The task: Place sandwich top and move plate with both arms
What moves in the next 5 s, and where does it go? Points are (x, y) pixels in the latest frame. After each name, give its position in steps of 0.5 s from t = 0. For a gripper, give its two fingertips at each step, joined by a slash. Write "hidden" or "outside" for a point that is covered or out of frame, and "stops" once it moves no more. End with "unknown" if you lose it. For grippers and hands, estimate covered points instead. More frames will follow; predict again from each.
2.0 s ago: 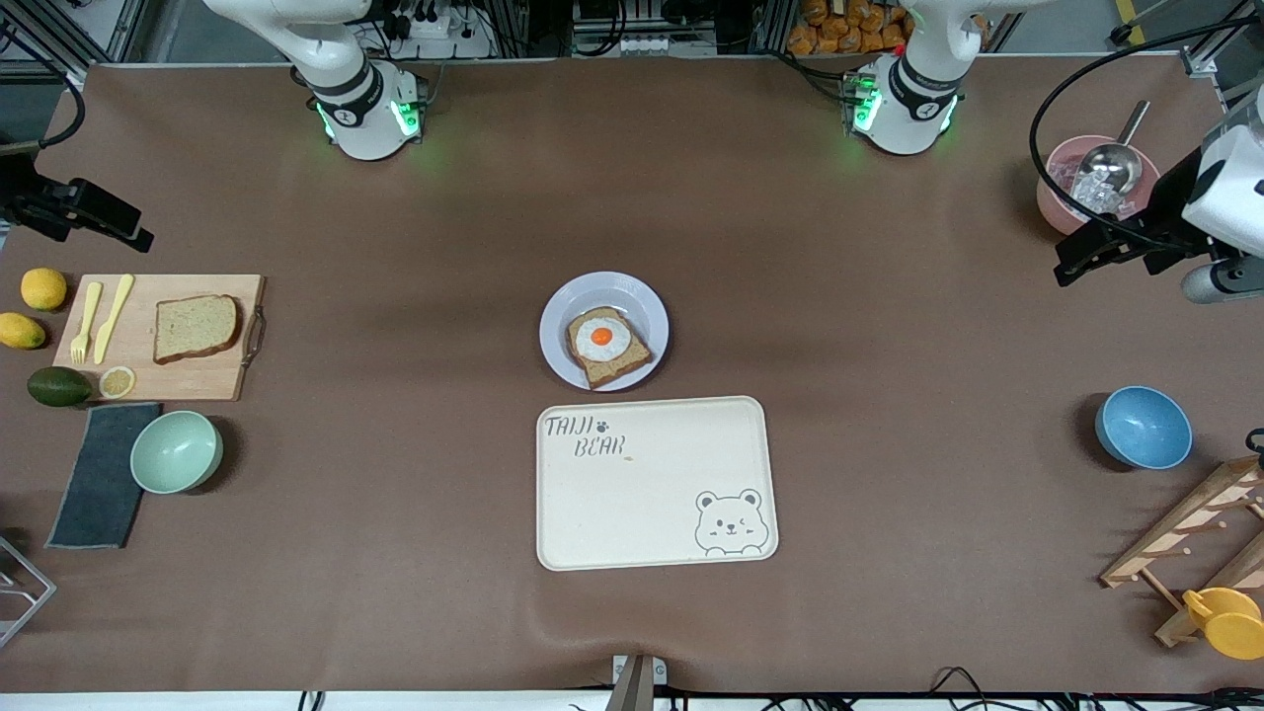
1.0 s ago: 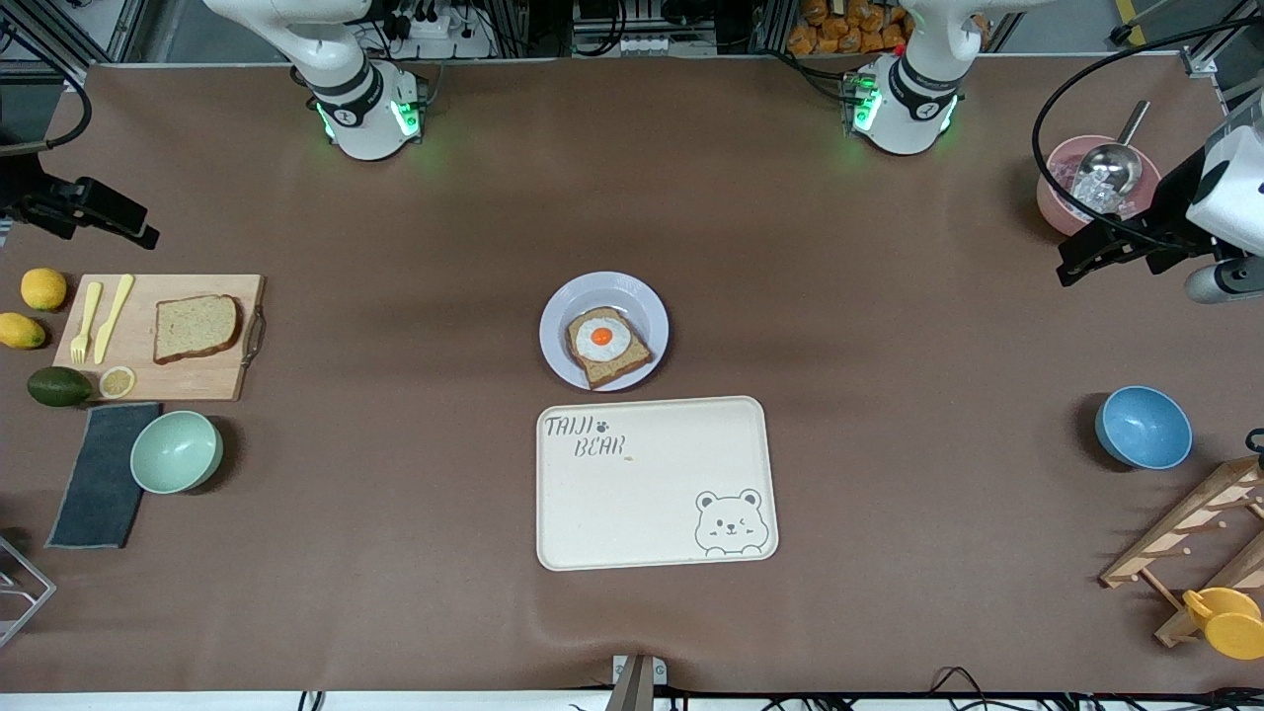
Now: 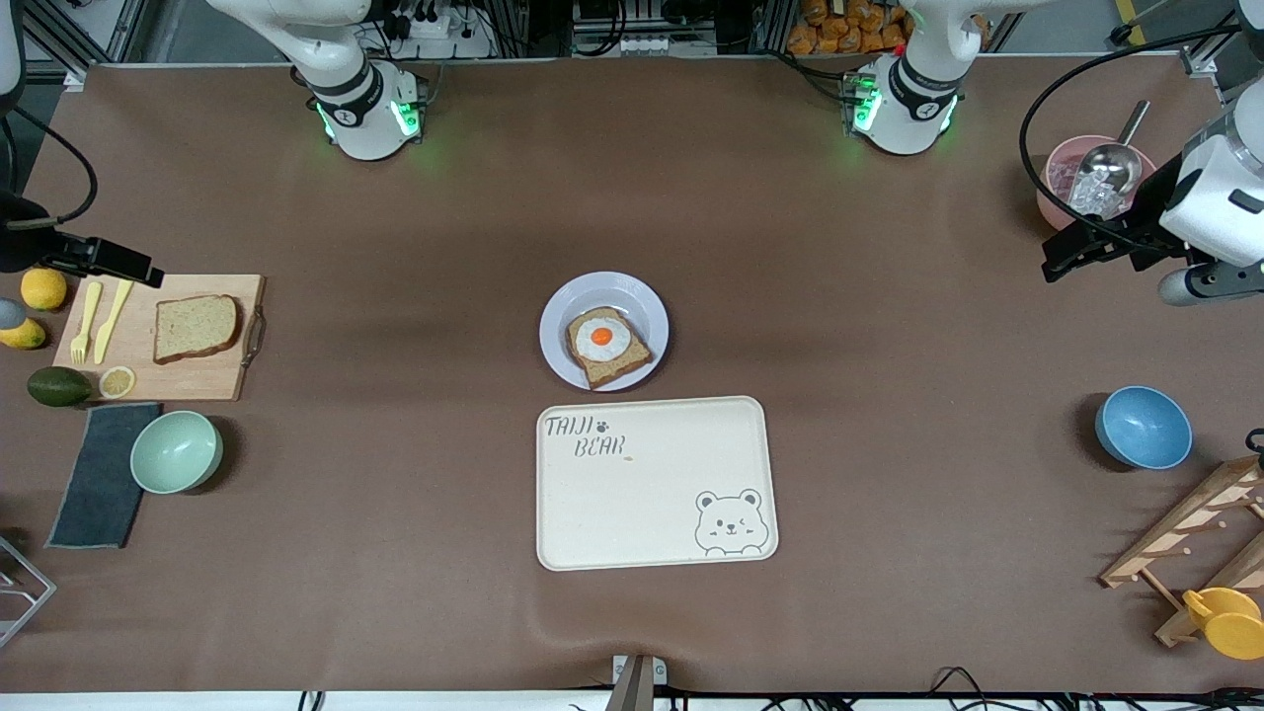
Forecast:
robot's left gripper: (1049, 275)/(1129, 264) (1048, 276)/(1127, 265) (1059, 276)/(1137, 264) (1062, 274)/(1140, 262) (1055, 273)/(1132, 261) (1047, 270)/(1123, 258) (1039, 283)/(1115, 273) (1031, 296)/(1106, 286) (1021, 298)/(1096, 289) (1020, 305)/(1095, 296) (1030, 307)/(1104, 297)
robot's right gripper: (91, 269)/(159, 279) (70, 292)/(130, 300) (67, 321)/(120, 326) (61, 338)/(110, 338) (60, 348)/(109, 344) (86, 364)/(128, 356) (113, 364)/(148, 353) (124, 358)/(154, 345) (140, 354)/(165, 341) (155, 350)/(166, 344) (160, 347)/(162, 346)

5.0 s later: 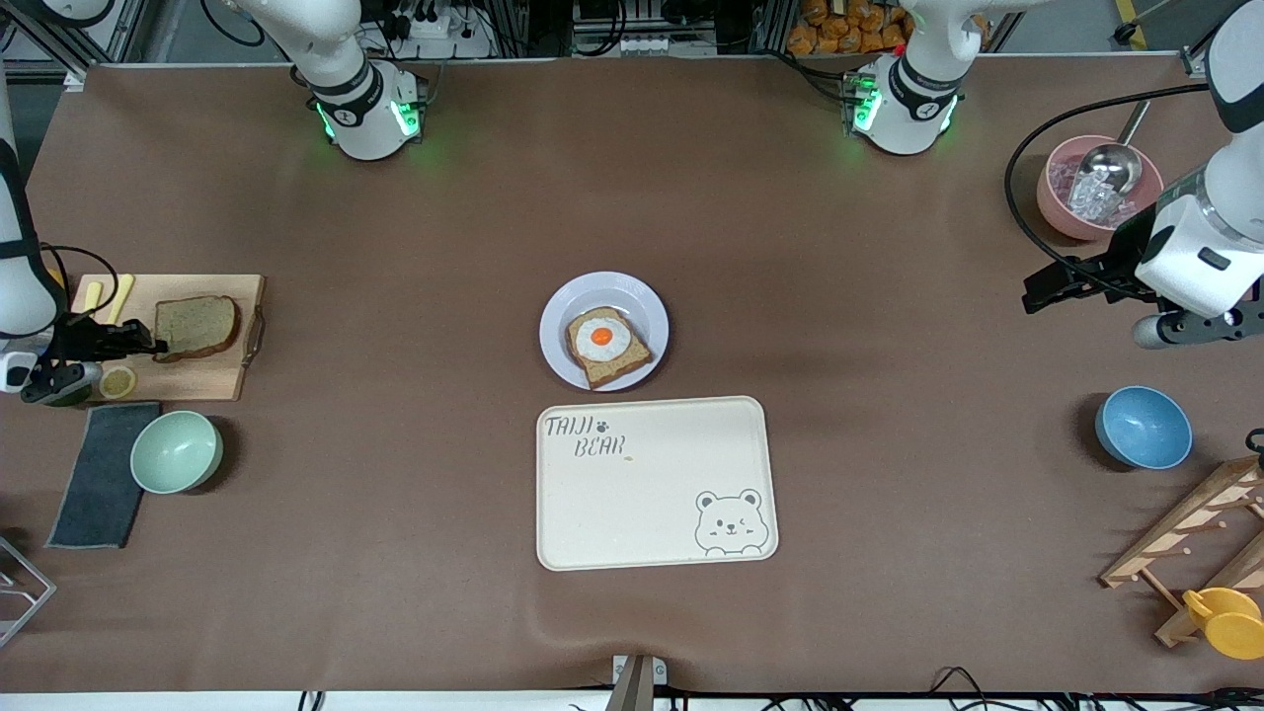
plain bread slice: (196, 328) (201, 331) (222, 327) (279, 337) (364, 350) (422, 346) (470, 331) (517, 313) (572, 307) (608, 324) (610, 334)
robot's left gripper: (1029, 307)/(1103, 297) (1037, 309)/(1110, 298) (1028, 310)/(1101, 300) (1011, 308)/(1084, 300) (1009, 309)/(1081, 301) (1010, 300)/(1082, 292) (1018, 300)/(1090, 295) (1025, 309)/(1095, 304) (1021, 311)/(1092, 308) (1020, 307)/(1098, 306) (985, 316)/(1057, 317)
robot's right gripper: (160, 347)/(162, 346) (158, 349)/(160, 348) (181, 342)/(183, 341) (236, 355)/(238, 354) (325, 367)/(327, 367) (392, 364)/(394, 364) (429, 349)/(432, 348) (460, 325)/(463, 325) (538, 317)/(540, 316) (568, 337)/(570, 337) (571, 342)/(574, 342)

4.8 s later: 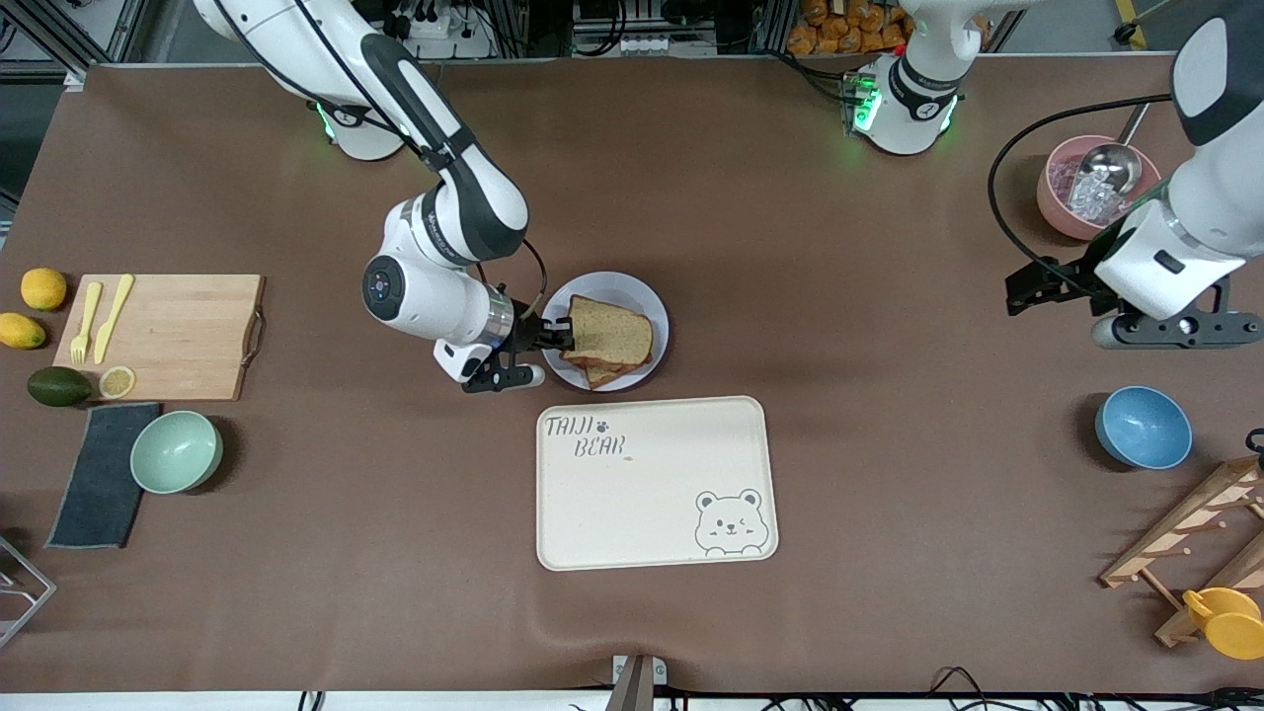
robot's left gripper: (1010, 310)/(1086, 310) (913, 328)/(973, 330) (800, 352)/(842, 348) (733, 352)/(769, 342) (709, 340)/(744, 328) (685, 332)/(714, 331) (666, 322)/(689, 328) (660, 324)/(676, 331) (655, 322)/(667, 328) (651, 328)/(656, 331) (647, 331)/(650, 333)
robot's right gripper: (568, 344)/(571, 344) (575, 341)/(578, 341) (570, 347)/(578, 345) (556, 349)/(587, 344) (529, 351)/(565, 347) (427, 361)/(474, 361) (324, 369)/(371, 369) (238, 383)/(289, 372) (160, 339)/(225, 332) (140, 289)/(210, 286) (113, 280)/(188, 277)

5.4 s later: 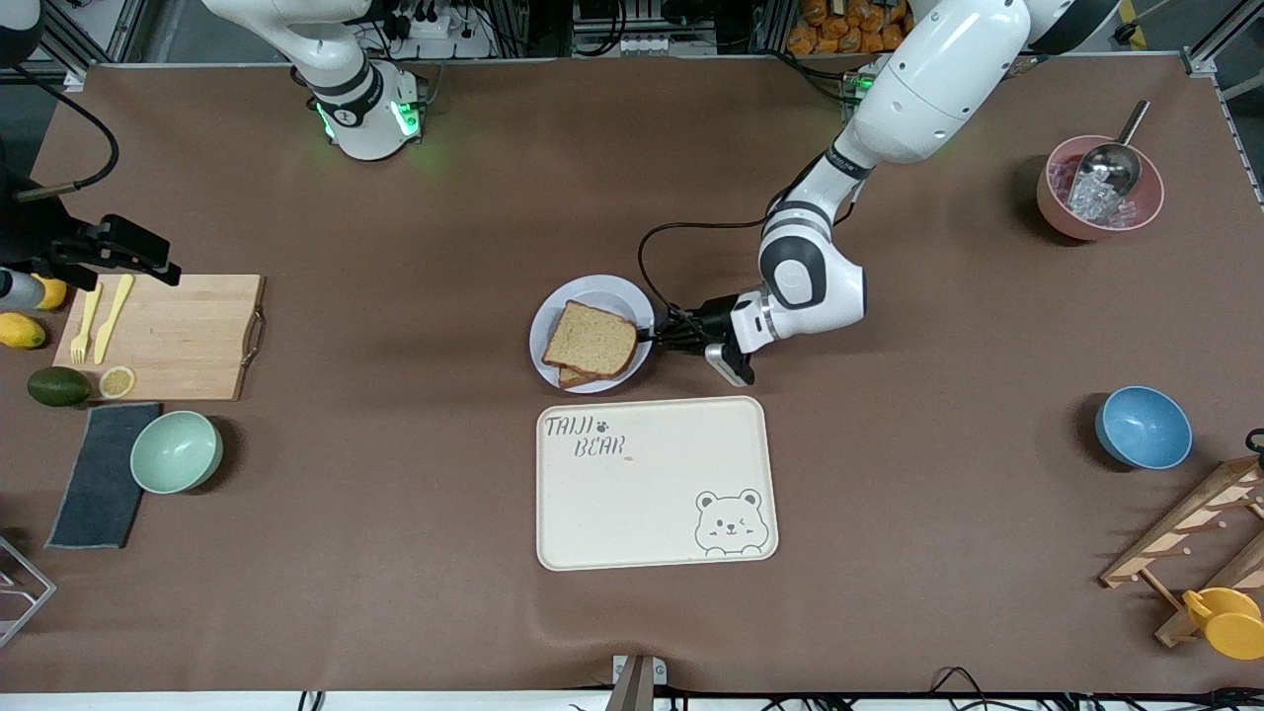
plain bread slice: (591, 340) (586, 338) (573, 334) (565, 352) (590, 391) (620, 430) (676, 471) (685, 482) (701, 489) (708, 487) (712, 486)
round white plate: (593, 334) (588, 334) (575, 330) (565, 345) (585, 381) (610, 416) (660, 459) (671, 470) (684, 478) (691, 477) (695, 476)
bread slice with fried egg: (589, 350) (584, 349) (571, 346) (563, 364) (584, 403) (612, 441) (666, 481) (677, 490) (691, 497) (698, 494) (703, 492)
robot's left gripper: (638, 337)/(640, 338) (634, 336)/(635, 337) (623, 334)/(624, 335) (615, 350)/(616, 351) (632, 384)/(633, 385) (668, 416)/(669, 417) (719, 452)/(720, 453) (725, 461)/(726, 461) (739, 468)/(740, 468) (745, 466)/(746, 467) (750, 464)/(756, 467)
robot's right gripper: (99, 283)/(175, 278) (86, 286)/(164, 281) (80, 285)/(158, 281) (79, 283)/(157, 278) (71, 282)/(150, 279) stops

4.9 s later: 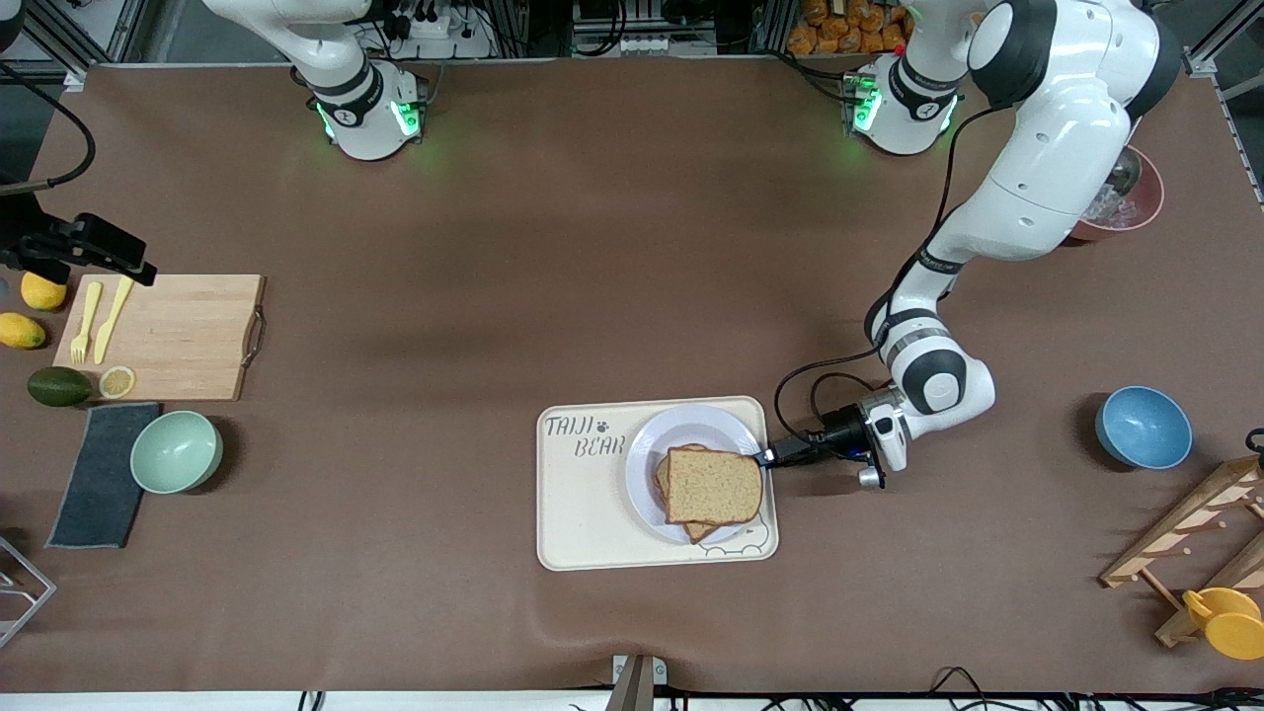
robot's left gripper: (751, 464)/(755, 467) (751, 457)/(757, 463) (765, 444)/(767, 451) (757, 446)/(757, 446) (763, 446)/(763, 441) (765, 436)/(766, 427) (779, 418)/(790, 401) (781, 371)/(815, 360) (795, 304)/(860, 306) (964, 313)/(1032, 308) (1022, 279)/(1092, 272)

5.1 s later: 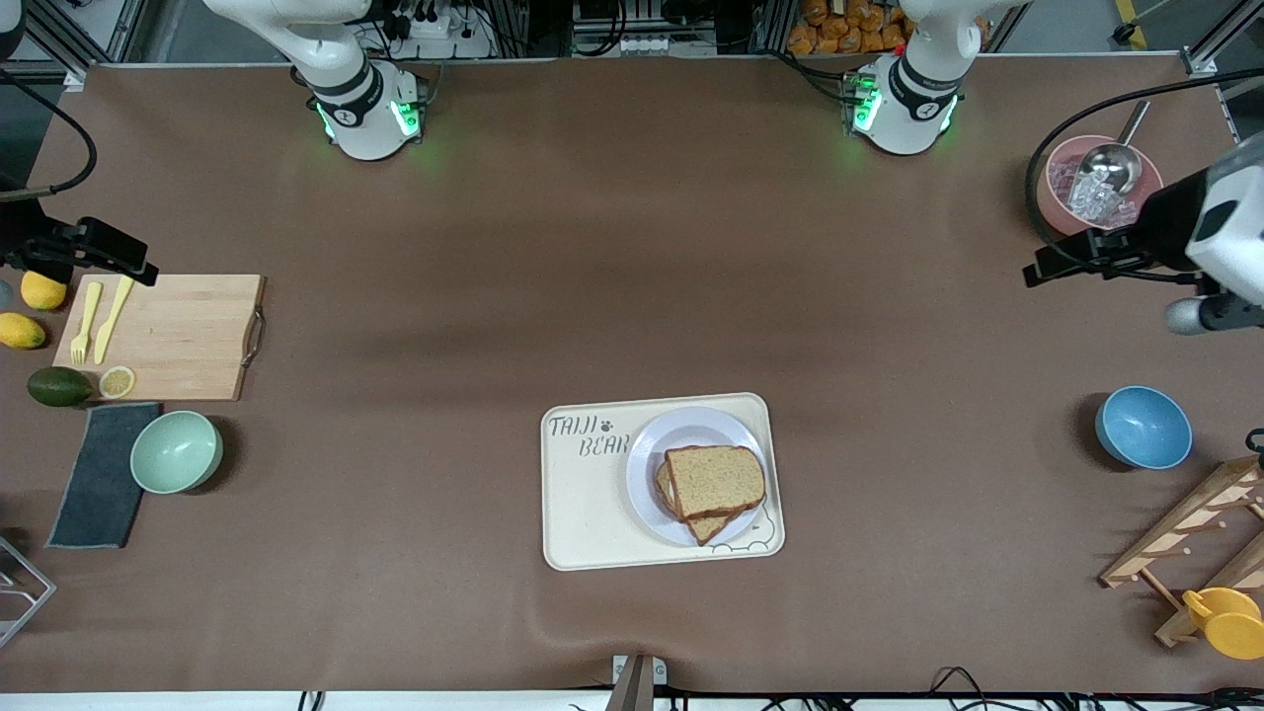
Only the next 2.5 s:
robot's left gripper: (1031, 279)/(1101, 271) (1051, 234)/(1130, 225) (1047, 219)/(1125, 208) (1047, 197)/(1129, 184) (1045, 207)/(1124, 191) (1042, 215)/(1123, 201)

